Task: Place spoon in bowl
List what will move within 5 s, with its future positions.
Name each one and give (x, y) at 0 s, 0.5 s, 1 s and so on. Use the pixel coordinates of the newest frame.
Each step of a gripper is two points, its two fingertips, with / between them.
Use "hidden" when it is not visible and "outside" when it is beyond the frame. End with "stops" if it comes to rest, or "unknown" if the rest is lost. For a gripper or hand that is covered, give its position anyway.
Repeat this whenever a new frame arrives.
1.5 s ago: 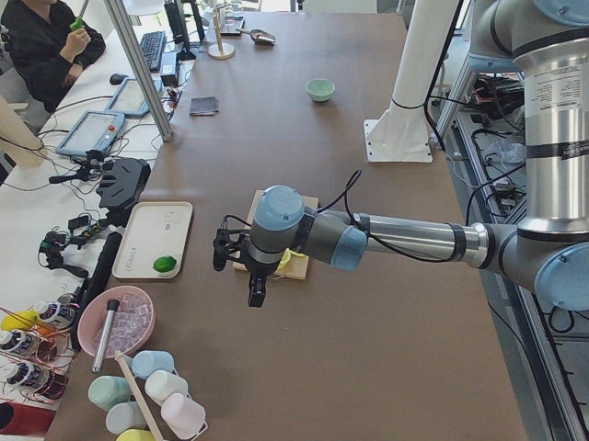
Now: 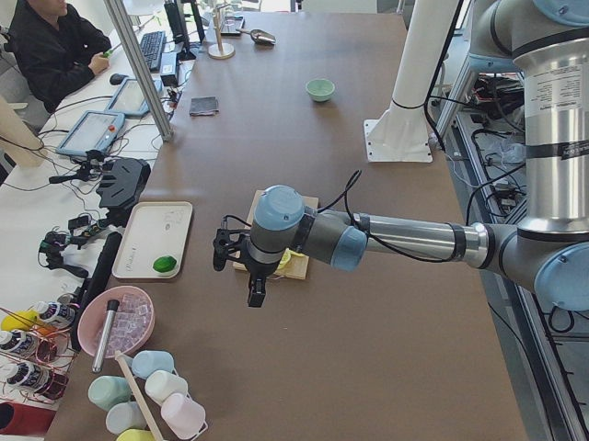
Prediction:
green bowl: (320, 90) (320, 90) (320, 90) (320, 90) (320, 90) (320, 90) (317, 91) (312, 93) (307, 95) (298, 115) (288, 135)
left gripper: (255, 306)/(257, 302) (243, 293)/(245, 289) (231, 279)/(233, 276) (225, 277)/(227, 274) (225, 284)/(227, 280) (225, 286)/(227, 282) (224, 285)/(227, 281) (223, 283)/(226, 280) (223, 282)/(226, 278) (223, 276)/(226, 272) (224, 269)/(226, 266)
right gripper: outside outside (294, 30)/(289, 26) (300, 46)/(294, 40) (311, 70)/(304, 63) (318, 84)/(309, 76) (314, 88)/(308, 82) (310, 90)/(306, 85) (306, 92)/(305, 89) (298, 110)/(297, 107) (289, 129)/(288, 126)

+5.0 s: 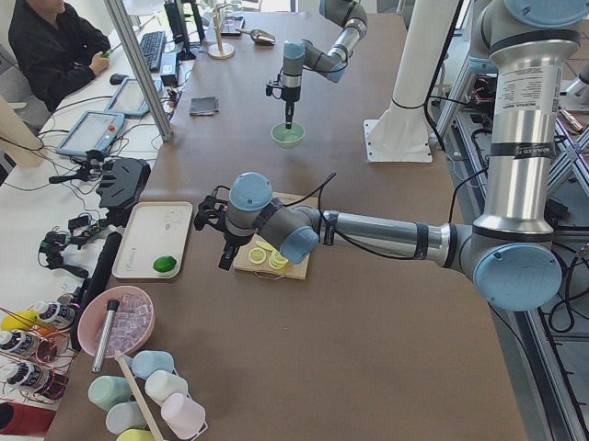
white spoon: hidden hidden hidden (286, 214) (286, 214) (286, 214) (286, 214) (286, 213) (280, 200) (275, 188) (267, 145)
left gripper: (224, 269)/(226, 266) (231, 256)/(234, 252) (239, 242)/(242, 238) (247, 229)/(250, 225) (264, 222)/(267, 218) (275, 219)/(278, 215) (280, 220)/(283, 214) (284, 221)/(288, 213) (279, 207)/(283, 202) (275, 194)/(277, 191) (271, 152)/(273, 149)
right gripper: (289, 129)/(288, 126) (283, 120)/(282, 118) (278, 112)/(277, 110) (272, 103)/(271, 102) (270, 86)/(268, 84) (269, 77)/(267, 75) (269, 76)/(267, 74) (269, 74)/(268, 73) (269, 75)/(269, 73) (270, 75)/(269, 73) (268, 65)/(266, 63)

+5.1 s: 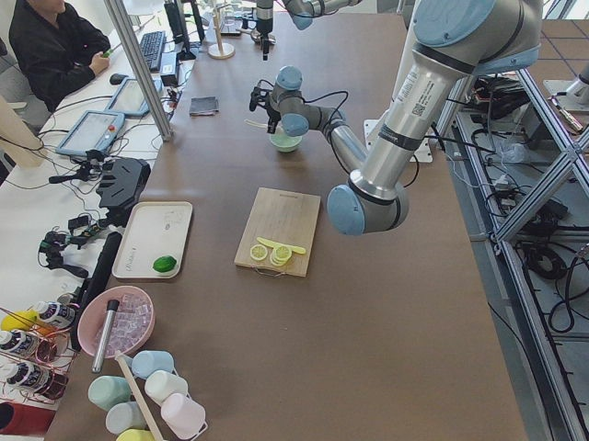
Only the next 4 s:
white spoon: (264, 126) (270, 132) (274, 136) hidden hidden (280, 136) stops
left gripper: (271, 133)/(272, 130) (276, 137)/(278, 134) (272, 143)/(273, 140) (248, 155)/(248, 151) (225, 166)/(222, 161) (202, 228)/(202, 223) (209, 268)/(209, 264) (226, 296)/(227, 292) (239, 317)/(241, 313)
right gripper: (266, 60)/(264, 58) (267, 48)/(265, 46) (268, 39)/(266, 37) (270, 36)/(268, 34) (273, 33)/(271, 31) (282, 24)/(280, 22) outside outside outside

